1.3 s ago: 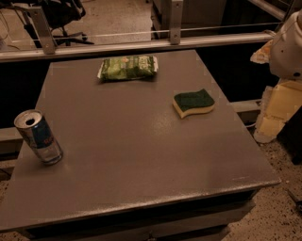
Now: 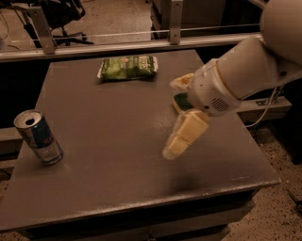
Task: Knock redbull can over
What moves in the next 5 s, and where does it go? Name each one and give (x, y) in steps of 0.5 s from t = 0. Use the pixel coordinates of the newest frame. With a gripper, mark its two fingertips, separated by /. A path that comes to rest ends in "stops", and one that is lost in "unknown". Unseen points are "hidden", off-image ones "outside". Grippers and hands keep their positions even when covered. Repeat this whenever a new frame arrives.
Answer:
blue and silver Red Bull can: (39, 137) (39, 137) (39, 137) (39, 138) (38, 138) (41, 135) (49, 126) (67, 111) (95, 114) (110, 128) (105, 139)
robot gripper: (168, 156)/(171, 84) (105, 166)/(116, 90) (49, 175)/(68, 93) (32, 175)/(53, 98) (16, 176)/(38, 104) (9, 168)/(30, 107) (21, 141)/(36, 103) (42, 115)/(52, 93) (74, 122)/(78, 98) (92, 141)/(91, 116) (87, 155)/(84, 129)

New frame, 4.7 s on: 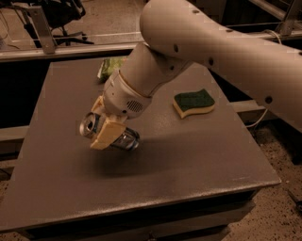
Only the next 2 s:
blue and silver Red Bull can: (109, 132) (104, 142) (100, 151) (88, 144) (85, 131)
robot gripper: (92, 147)/(90, 121) (86, 159)/(82, 131) (81, 172)/(74, 140) (93, 184)/(77, 119) (108, 178)/(92, 106)

